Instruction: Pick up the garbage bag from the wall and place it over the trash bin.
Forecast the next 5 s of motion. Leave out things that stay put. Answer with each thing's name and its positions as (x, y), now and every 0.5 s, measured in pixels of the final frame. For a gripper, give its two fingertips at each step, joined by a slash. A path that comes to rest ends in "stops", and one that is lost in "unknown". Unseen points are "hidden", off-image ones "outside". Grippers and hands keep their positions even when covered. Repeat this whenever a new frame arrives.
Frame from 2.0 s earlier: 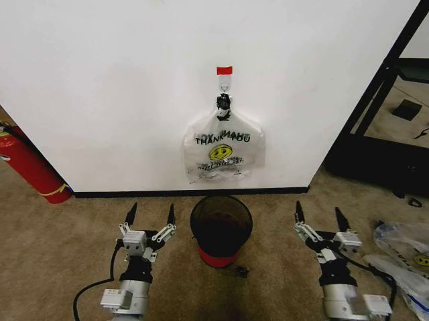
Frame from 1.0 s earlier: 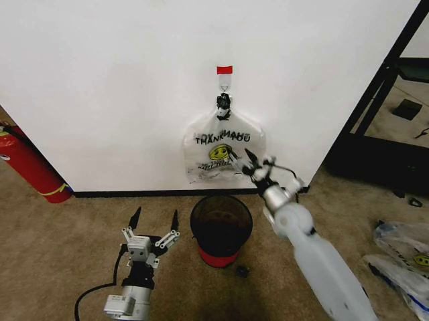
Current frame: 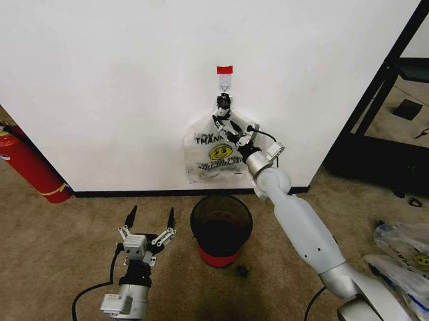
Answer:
clear plastic bag with blue tape: (224, 145) (224, 145) (224, 145) (225, 145) (229, 144) (230, 148) (236, 152) (247, 153) (248, 161) (245, 162) (243, 161)
robot's left gripper: (137, 207)/(171, 209) (136, 207)/(170, 208) (137, 207)/(171, 208) (139, 207)/(172, 208) (143, 207)/(176, 209) (149, 207)/(182, 210) (155, 207)/(187, 211) (158, 207)/(191, 211) (161, 207)/(193, 211) stops
robot's right gripper: (230, 121)/(216, 116) (224, 117)/(218, 114) (224, 116)/(224, 116) (230, 122)/(230, 122) (236, 143)/(236, 143) (246, 158)/(246, 158) (252, 182)/(252, 182) (260, 204)/(260, 204) (264, 224)/(264, 224) (268, 238)/(267, 238) (270, 247)/(270, 247)

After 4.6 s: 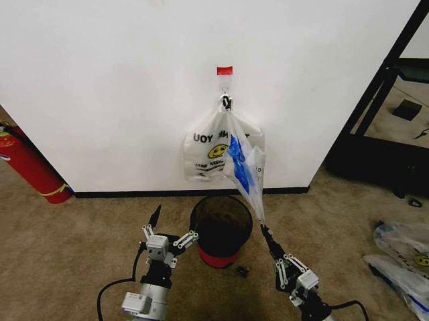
clear plastic bag with blue tape: (244, 162) (242, 161) (241, 159) (244, 157) (245, 157) (246, 157) (243, 157) (231, 158) (219, 157) (223, 157) (227, 158)
robot's left gripper: (161, 207)/(193, 211) (162, 207)/(194, 211) (182, 195)/(212, 199) (209, 162)/(235, 163) (228, 163)/(252, 159) (230, 159)/(242, 157) (236, 156)/(236, 156) (226, 153)/(226, 152) (231, 156)/(231, 156) stops
robot's right gripper: (268, 239)/(268, 239) (270, 249)/(270, 249) (277, 204)/(277, 205) (277, 201)/(277, 201) (279, 200)/(279, 200) (281, 201)/(281, 201) (281, 200)/(281, 200) (295, 206)/(285, 209) (304, 169)/(279, 181) (268, 156)/(248, 174) (244, 156)/(230, 173)

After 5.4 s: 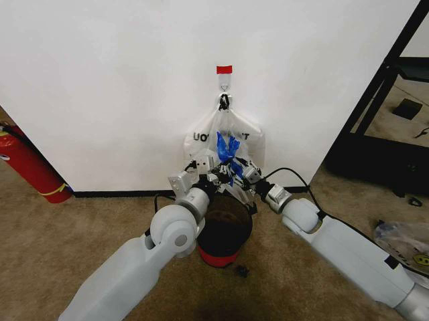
clear plastic bag with blue tape: (231, 159) (234, 159) (244, 159) (245, 168) (243, 179) (243, 191) (242, 181) (238, 175) (231, 190) (228, 209) (226, 215)
robot's left gripper: (229, 160)/(229, 160) (225, 161)/(225, 161) (219, 158)/(219, 158) (212, 172)/(212, 172) (211, 189)/(211, 189) (211, 199)/(211, 199) (201, 163)/(201, 163) (179, 156)/(179, 156) (185, 182)/(185, 182) (194, 196)/(194, 196) (194, 200)/(195, 200)
robot's right gripper: (235, 160)/(228, 168) (242, 161)/(242, 161) (272, 152)/(272, 152) (277, 165)/(277, 165) (277, 190)/(277, 190) (281, 196)/(281, 196) (293, 158)/(293, 158) (296, 142)/(296, 142) (280, 168)/(280, 168) (263, 186)/(263, 186) (261, 198)/(261, 197)

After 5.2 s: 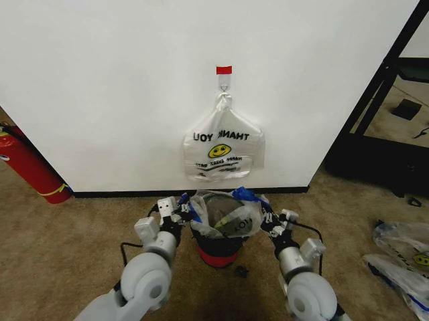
clear plastic bag with blue tape: (225, 215) (223, 221) (225, 227) (223, 231) (223, 235) (223, 234) stops
robot's left gripper: (187, 198)/(188, 198) (179, 218)/(179, 218) (179, 231)/(179, 231) (178, 244)/(178, 244) (178, 253)/(178, 253) (179, 252)/(179, 252) (180, 247)/(180, 247) (184, 243)/(184, 243) (176, 239)/(190, 240) (170, 237)/(198, 239) (173, 221)/(202, 225)
robot's right gripper: (263, 203)/(263, 203) (269, 223)/(269, 223) (275, 233)/(275, 233) (268, 236)/(268, 236) (268, 238)/(268, 238) (268, 234)/(268, 234) (266, 231)/(266, 231) (264, 228)/(264, 228) (272, 228)/(262, 226) (289, 235)/(265, 234) (294, 234)/(268, 240)

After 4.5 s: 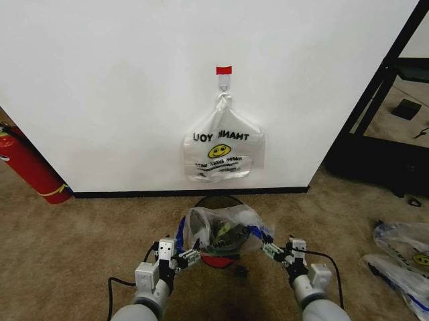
clear plastic bag with blue tape: (223, 231) (223, 231) (223, 231) (223, 231) (223, 231) (223, 231) (227, 231) (231, 231) (226, 228) (225, 218) (225, 222)
black and red trash bin: (221, 230) (221, 230) (221, 230) (221, 230) (221, 230) (221, 230) (224, 229) (225, 227) (220, 225) (219, 219) (219, 223)
robot's left gripper: (170, 237)/(198, 239) (173, 221)/(202, 225) (190, 184)/(213, 191) (208, 185)/(227, 195) (206, 188)/(222, 199) (204, 193)/(215, 203) (213, 200)/(215, 202) (214, 200)/(214, 200) (195, 202)/(196, 202) (193, 210)/(193, 209) (191, 213)/(191, 213)
robot's right gripper: (289, 235)/(265, 234) (294, 234)/(268, 240) (321, 212)/(290, 216) (346, 208)/(310, 211) (342, 199)/(306, 202) (345, 197)/(308, 200) (345, 199)/(308, 201) (347, 201)/(311, 203) (347, 206)/(312, 206) (340, 214)/(306, 214) (337, 218)/(303, 217)

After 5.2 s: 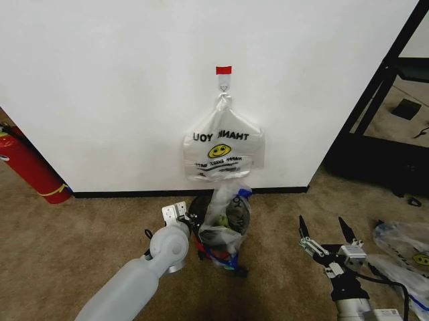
clear plastic bag with blue tape: (225, 224) (219, 223) (218, 223) (218, 223) (218, 223) (218, 223) (218, 223) (219, 222) (224, 222) (232, 220) (240, 218)
black and red trash bin: (219, 225) (214, 223) (214, 223) (213, 223) (213, 223) (213, 223) (213, 223) (214, 223) (216, 224) (222, 221) (229, 217)
robot's left gripper: (193, 215)/(193, 215) (185, 216)/(193, 214) (166, 195)/(188, 193) (183, 180)/(210, 188) (177, 184)/(205, 191) (177, 185)/(204, 192) (178, 184)/(205, 191) (180, 184)/(207, 191) (181, 185)/(208, 192) (188, 182)/(216, 192) (207, 186)/(233, 200)
robot's right gripper: (337, 218)/(303, 218) (336, 218)/(302, 218) (329, 216)/(296, 214) (310, 210)/(281, 209) (258, 197)/(235, 200) (252, 208)/(229, 208) (250, 212)/(228, 211) (244, 217)/(232, 216) (240, 215)/(240, 215) (248, 205)/(248, 205) (258, 211)/(258, 211)

